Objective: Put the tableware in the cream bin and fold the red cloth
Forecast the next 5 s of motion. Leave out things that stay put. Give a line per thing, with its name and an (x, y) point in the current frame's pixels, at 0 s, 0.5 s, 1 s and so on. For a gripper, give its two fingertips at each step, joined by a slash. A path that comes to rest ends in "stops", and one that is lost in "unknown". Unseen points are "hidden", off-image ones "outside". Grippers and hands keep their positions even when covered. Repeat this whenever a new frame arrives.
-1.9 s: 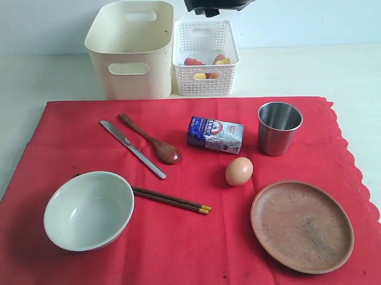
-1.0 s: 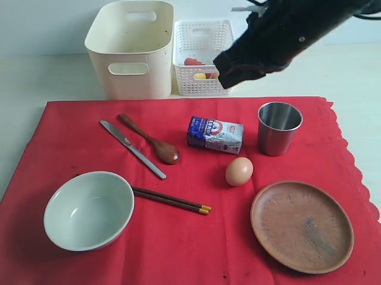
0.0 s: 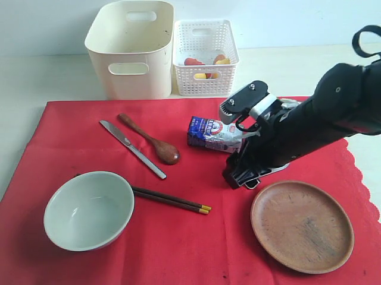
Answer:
brown egg: hidden hidden (238, 163) (227, 145) (209, 117) (208, 86) (207, 55) (215, 38) hidden hidden hidden
robot's right gripper: (226, 178)/(252, 155) (231, 187)/(253, 167) (227, 180)/(251, 161) (215, 170)/(241, 156) (192, 131)/(219, 120) (192, 79)/(221, 70) (192, 65)/(220, 56) (200, 47)/(226, 39) (203, 52)/(228, 45) (207, 50)/(232, 43) (209, 48)/(235, 42)

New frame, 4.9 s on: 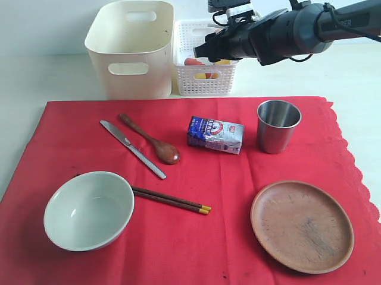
blue and white milk carton: (215, 135) (215, 135) (215, 135) (215, 135) (215, 135) (215, 135) (216, 137) (215, 123) (200, 96) (203, 49) (202, 28)
robot's right gripper: (209, 48)/(235, 42) (204, 49)/(238, 41) (203, 24)/(236, 17) (199, 43)/(201, 42) (195, 112)/(195, 111) (192, 141)/(217, 110) (197, 145)/(210, 126) (194, 131)/(208, 112) (178, 99)/(194, 80) (177, 47)/(198, 32) (184, 11)/(208, 5)

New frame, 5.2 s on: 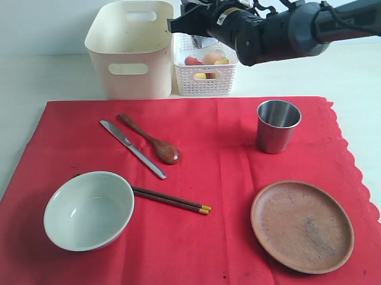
blue and white milk carton: (201, 27) (209, 36) (198, 52) stops
robot's right gripper: (182, 9)/(205, 4) (196, 22)/(218, 22) (189, 20)/(226, 19) (181, 5)/(197, 1) (189, 20)/(189, 19) (178, 55)/(178, 55) (139, 102)/(139, 102) (126, 122)/(146, 106) (135, 133)/(153, 115) (135, 151)/(151, 135) (147, 150)/(160, 137)

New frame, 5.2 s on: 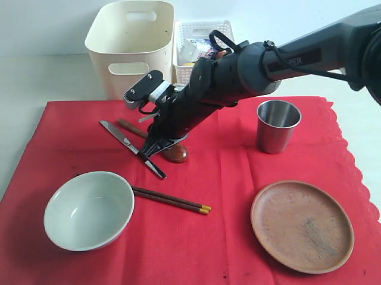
wooden spoon: (155, 142) (150, 124) (140, 67) (135, 24) (135, 60) (136, 74) stops
robot's right gripper: (151, 146)/(157, 140) (147, 136)/(153, 130) (138, 81)/(145, 75) outside (115, 20)/(145, 9) outside (213, 32)/(213, 32) (279, 111)/(280, 111) (321, 101)/(321, 101) (339, 129)/(340, 129) (333, 136)/(334, 136)

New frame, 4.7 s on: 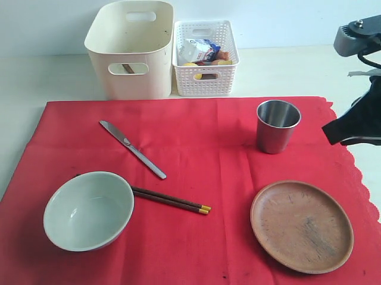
steel cup: (278, 126) (278, 126) (278, 126) (278, 126) (278, 122) (264, 94) (230, 42) (171, 18) (141, 27) (133, 54) (129, 55)
robot's right gripper: (341, 136)/(341, 136) (334, 138)/(334, 138) (323, 122)/(335, 122) (286, 115)/(318, 118) (291, 119)/(294, 119) (296, 87)/(298, 88) (247, 38)/(250, 39) (187, 11)/(189, 11) (154, 19)/(156, 19) (145, 30)/(163, 32) outside

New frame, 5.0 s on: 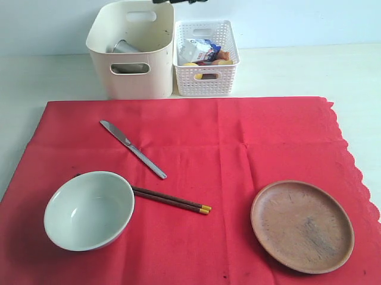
steel cup: (129, 55) (141, 47) stops
steel table knife: (133, 149) (133, 149) (133, 149) (133, 149) (133, 149) (133, 150) (132, 148) (129, 142) (135, 145) (141, 148) (139, 150)
robot's right gripper: outside outside (153, 139)/(161, 135) (140, 161)/(158, 146) (132, 155)/(147, 141) (135, 167)/(144, 156) (139, 164)/(143, 159) (141, 160)/(145, 155) (132, 124)/(132, 124) (136, 148)/(144, 139) (140, 157)/(149, 148)

